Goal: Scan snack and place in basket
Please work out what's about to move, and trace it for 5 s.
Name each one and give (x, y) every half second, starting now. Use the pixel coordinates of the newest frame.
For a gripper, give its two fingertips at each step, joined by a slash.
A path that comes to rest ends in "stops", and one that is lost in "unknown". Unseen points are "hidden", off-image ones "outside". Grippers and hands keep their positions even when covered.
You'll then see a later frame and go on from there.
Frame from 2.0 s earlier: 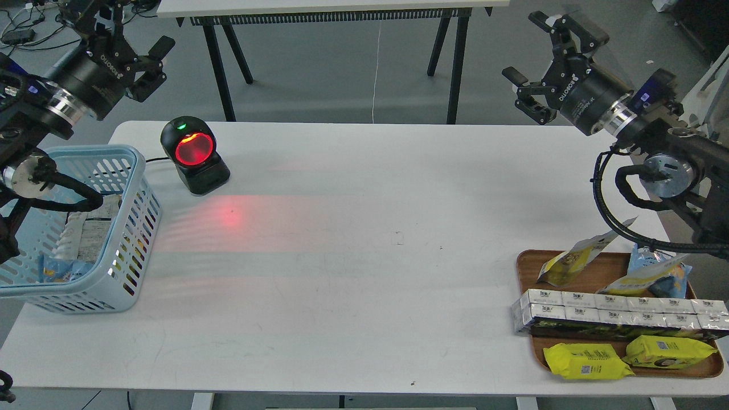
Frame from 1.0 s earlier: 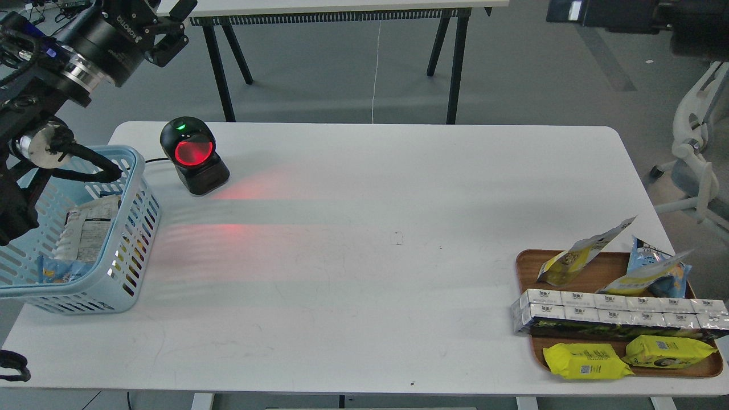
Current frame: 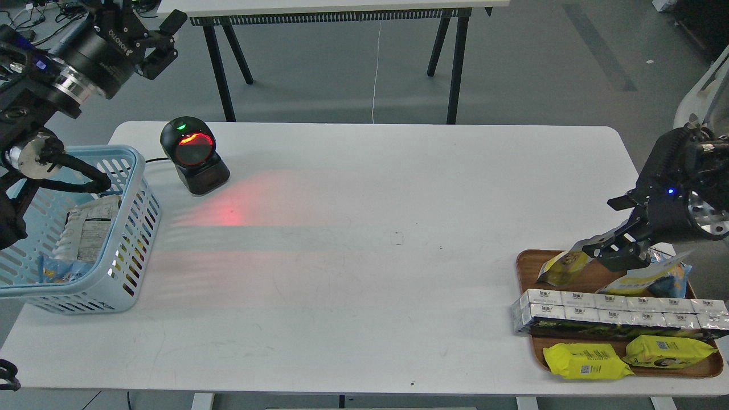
yellow and white snack pouch: (581, 255) (580, 259) (584, 251) (542, 234) (415, 235) (369, 248) (362, 252) stops
robot's left gripper: outside/(182, 18) outside/(176, 22) outside/(182, 27) outside/(183, 27) outside/(180, 27) outside/(175, 25) outside/(167, 27) outside/(189, 40) outside (432, 184)/(406, 144) (390, 234)/(369, 195)
robot's right gripper: (589, 246)/(611, 202) (554, 254)/(563, 236) (561, 242)/(561, 242) (551, 180)/(551, 180) (379, 209)/(379, 209) (336, 262)/(342, 218) (292, 199)/(307, 148) outside outside/(625, 14) outside/(662, 17) outside/(667, 33)

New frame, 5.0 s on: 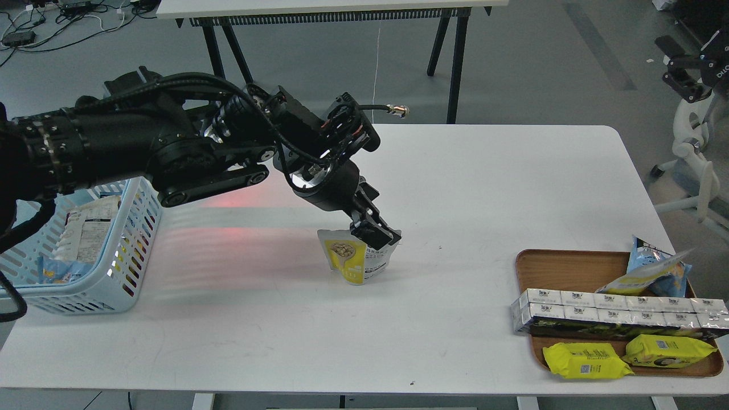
yellow and white snack pouch: (361, 253) (363, 249) (355, 228) (333, 180) (275, 153) (224, 164) (199, 139) (236, 129) (254, 147) (140, 72) (55, 125)
robot's left gripper: (394, 232)/(373, 193) (354, 230)/(350, 223) (332, 228)/(332, 228) (311, 180)/(311, 180) (244, 142)/(244, 142) (196, 163)/(195, 163) (169, 141)/(168, 141) (190, 118)/(189, 117) (232, 149)/(231, 148) (83, 68)/(82, 67) (3, 134)/(2, 134)
robot's right gripper: outside/(668, 33) outside/(666, 34) outside/(667, 37) outside/(667, 40) outside/(668, 33) outside/(669, 28) outside/(669, 28) outside/(663, 30) outside/(664, 30) outside/(656, 28) outside/(636, 33)

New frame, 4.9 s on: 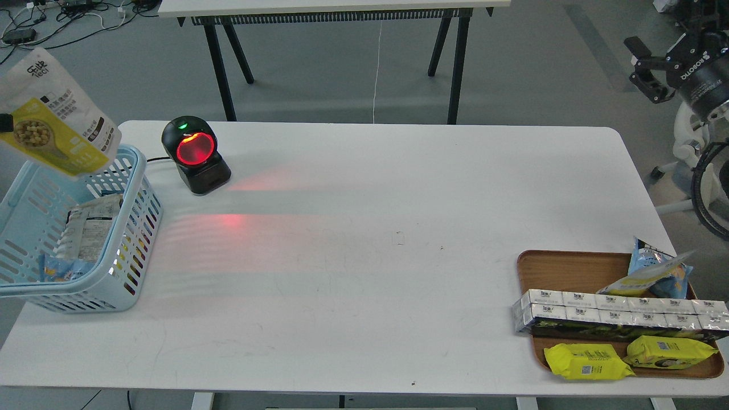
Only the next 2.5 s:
yellow and white snack pouch: (56, 116) (53, 172) (50, 214) stops
robot's left gripper: (3, 125)/(2, 124) (5, 178)/(3, 178) (31, 201)/(1, 193) (65, 19)/(33, 34) outside (247, 3)/(256, 50)
robot's right gripper: outside/(636, 34) outside/(637, 31) outside/(637, 30) outside/(613, 30) outside/(592, 26) (535, 25)/(507, 73)

